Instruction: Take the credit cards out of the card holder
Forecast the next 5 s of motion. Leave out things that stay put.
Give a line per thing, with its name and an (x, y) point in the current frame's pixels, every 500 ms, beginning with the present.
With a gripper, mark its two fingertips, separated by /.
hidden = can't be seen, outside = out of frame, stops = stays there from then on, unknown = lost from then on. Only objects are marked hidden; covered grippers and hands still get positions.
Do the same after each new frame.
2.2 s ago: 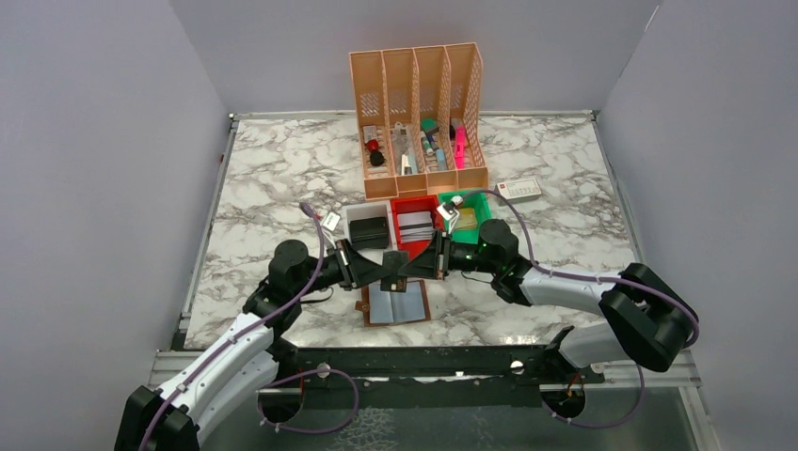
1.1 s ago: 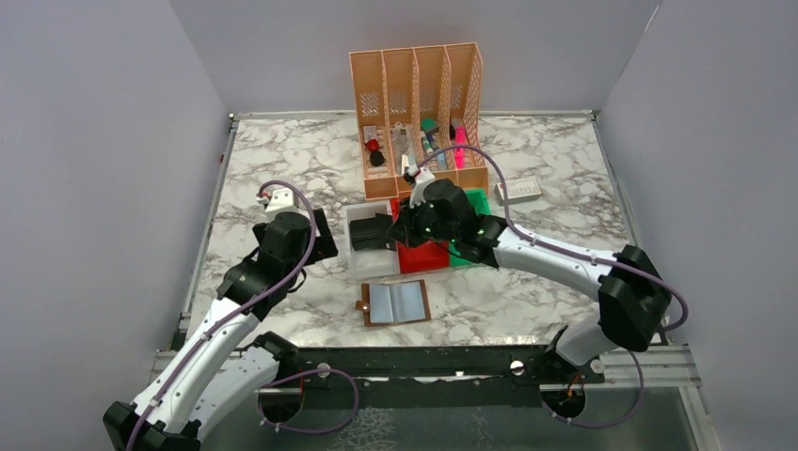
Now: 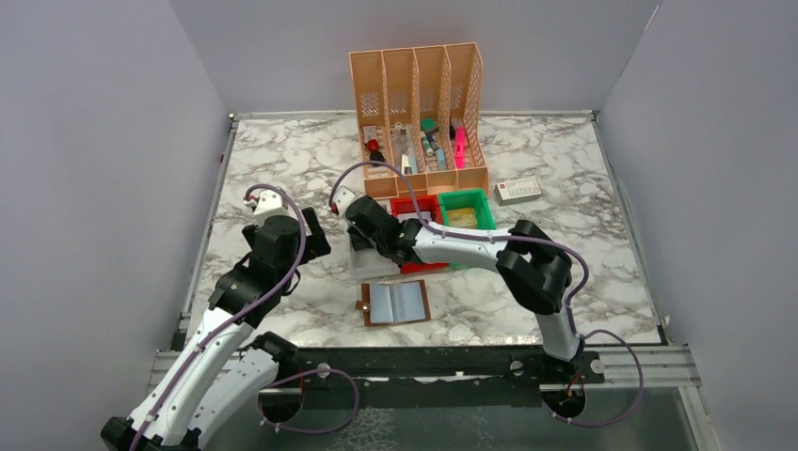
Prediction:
robot's left gripper: (284, 242)/(322, 232) (281, 243)/(318, 231) (281, 243)/(318, 232) (282, 243)/(319, 232) (292, 245)/(329, 236) (337, 275)/(364, 269) (355, 291)/(375, 287) (367, 300)/(372, 299) stops
robot's right gripper: (375, 220)/(375, 220) (367, 230)/(369, 226) (362, 237)/(368, 227) (376, 239)/(395, 224) (410, 280)/(431, 273) (409, 293)/(422, 290) (408, 305)/(417, 303) (406, 304)/(413, 302) (398, 300)/(401, 299) (387, 305)/(395, 301) (385, 308)/(394, 303)

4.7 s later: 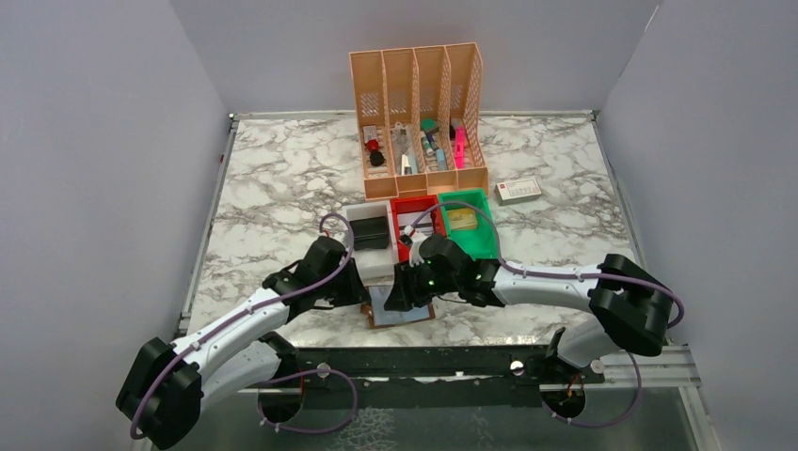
robot's left gripper: (369, 299)/(371, 298) (369, 299)/(371, 298) (371, 297)/(378, 297) (376, 308)/(377, 307) (376, 306)/(376, 306) (367, 288)/(374, 288) (329, 271)/(342, 267) (325, 269)/(337, 264) (327, 270)/(340, 265) (334, 270)/(346, 265) (362, 280)/(374, 277)

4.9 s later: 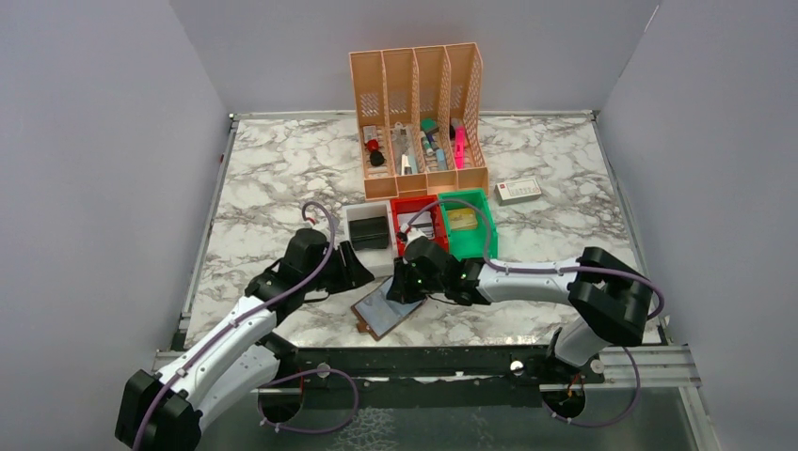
robot's left gripper: (362, 279)/(374, 277) (346, 277)/(359, 272) (339, 276)/(352, 271) (338, 276)/(351, 271) (338, 277)/(351, 271) (348, 279)/(361, 274) (366, 286)/(378, 283) (367, 291)/(379, 289) (366, 295)/(379, 292) (373, 304)/(386, 302) (391, 295)/(403, 292)
robot's right gripper: (387, 296)/(389, 296) (372, 309)/(384, 301) (369, 320)/(381, 309) (372, 315)/(381, 307) (375, 312)/(375, 312) (378, 303)/(378, 303) (382, 304)/(382, 304) (385, 300)/(385, 300) (387, 299)/(387, 299) (387, 298)/(387, 298) (391, 293)/(394, 293)

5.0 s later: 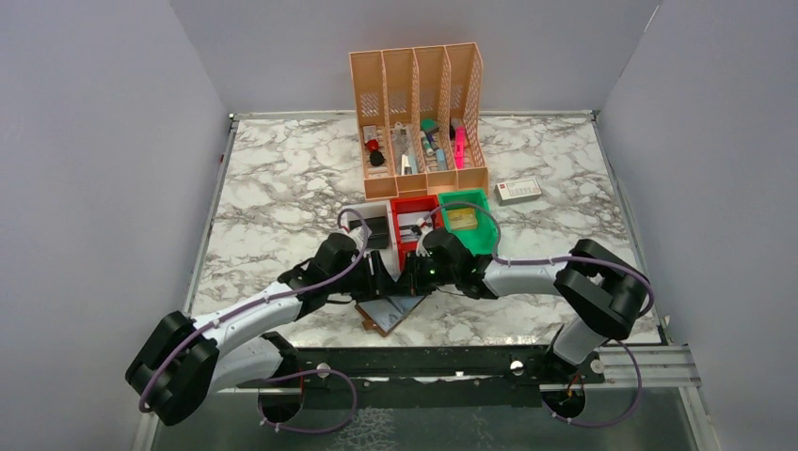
silver card with black stripe: hidden hidden hidden (382, 310) (390, 312) (394, 313) (395, 313) (395, 314) (399, 312) (403, 309) (404, 308)
robot's left gripper: (391, 295)/(403, 292) (402, 288)/(415, 286) (395, 283)/(409, 281) (380, 285)/(395, 282) (382, 289)/(397, 287) (391, 289)/(406, 288) (394, 303)/(408, 302) (402, 309)/(414, 307) (404, 309)/(407, 308) (403, 308)/(403, 308) (398, 307)/(398, 307)
robot's right gripper: (391, 293)/(393, 293) (417, 280)/(427, 280) (415, 284)/(425, 283) (408, 291)/(411, 291) (423, 307)/(430, 307) (419, 296)/(424, 295) stops

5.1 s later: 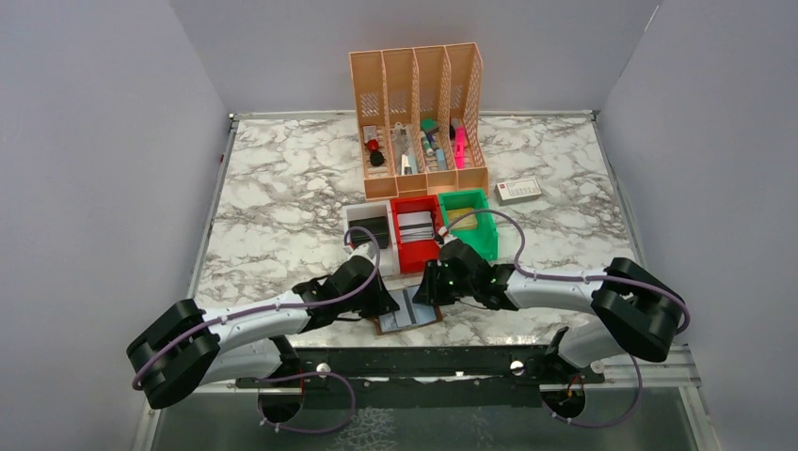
silver card with black stripe: (404, 308) (403, 308) (400, 306) (401, 305) (394, 303) (384, 302) (382, 283) (388, 274) (398, 277) stops
robot's left gripper: (398, 307)/(398, 307) (398, 306)/(398, 306) (398, 307)/(401, 306) (401, 304)/(401, 304) (397, 301)/(397, 301) (384, 298)/(384, 298) (379, 284)/(379, 284) (390, 274)/(390, 274) (396, 272)/(396, 272) stops
robot's right gripper: (414, 299)/(421, 299) (405, 306)/(414, 304) (403, 306)/(412, 305) (404, 306)/(413, 305) (405, 304)/(414, 303) (406, 296)/(415, 294) (408, 288)/(423, 287) (406, 281)/(418, 282) (398, 285)/(403, 284) stops

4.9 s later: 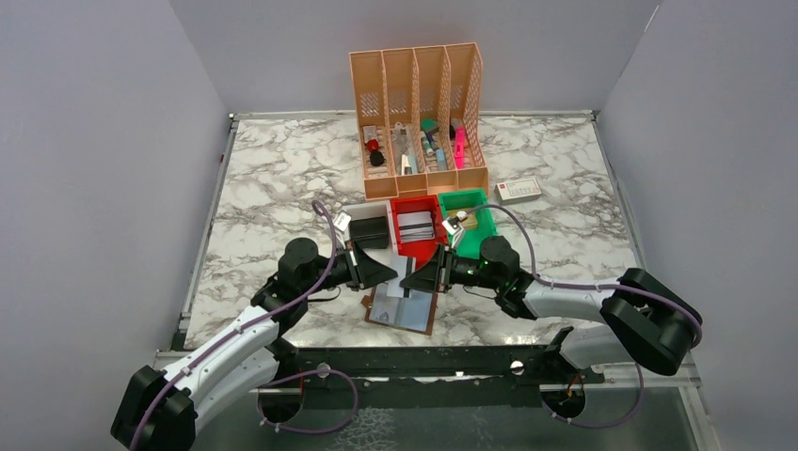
silver card with black stripe: (401, 277) (405, 273) (419, 244) (421, 221) (414, 227) stops
robot's left gripper: (398, 273)/(398, 273) (380, 271)/(397, 270) (335, 255)/(368, 252) (321, 252)/(357, 250) stops
robot's right gripper: (401, 284)/(402, 284) (406, 282)/(406, 282) (419, 247)/(419, 247) (426, 214)/(426, 214) (424, 217)/(425, 217) (417, 225)/(421, 220) (418, 230)/(422, 224) (408, 243)/(418, 236) (395, 297)/(407, 291) (391, 300)/(404, 294) (385, 303)/(400, 297)

